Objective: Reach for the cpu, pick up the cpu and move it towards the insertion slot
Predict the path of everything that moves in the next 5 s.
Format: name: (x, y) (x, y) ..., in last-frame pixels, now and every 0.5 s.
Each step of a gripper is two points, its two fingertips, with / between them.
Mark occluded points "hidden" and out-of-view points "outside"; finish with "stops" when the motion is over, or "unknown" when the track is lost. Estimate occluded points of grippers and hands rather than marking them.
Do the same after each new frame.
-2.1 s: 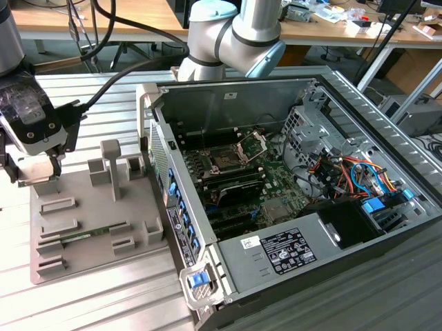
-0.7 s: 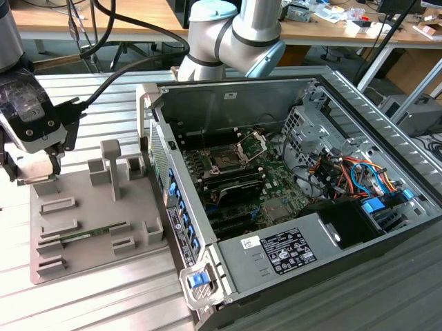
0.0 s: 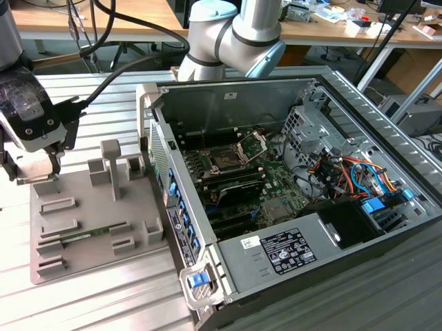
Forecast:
silver CPU chip: (35, 169) (34, 168) (34, 167) (33, 166) (33, 165) (32, 164) (31, 164) stops
gripper: (54, 166)/(17, 172) (54, 164)/(17, 171) (53, 164)/(16, 170) (53, 163)/(16, 169) (53, 162)/(15, 169) (53, 161)/(15, 168) (52, 160)/(14, 167) stops

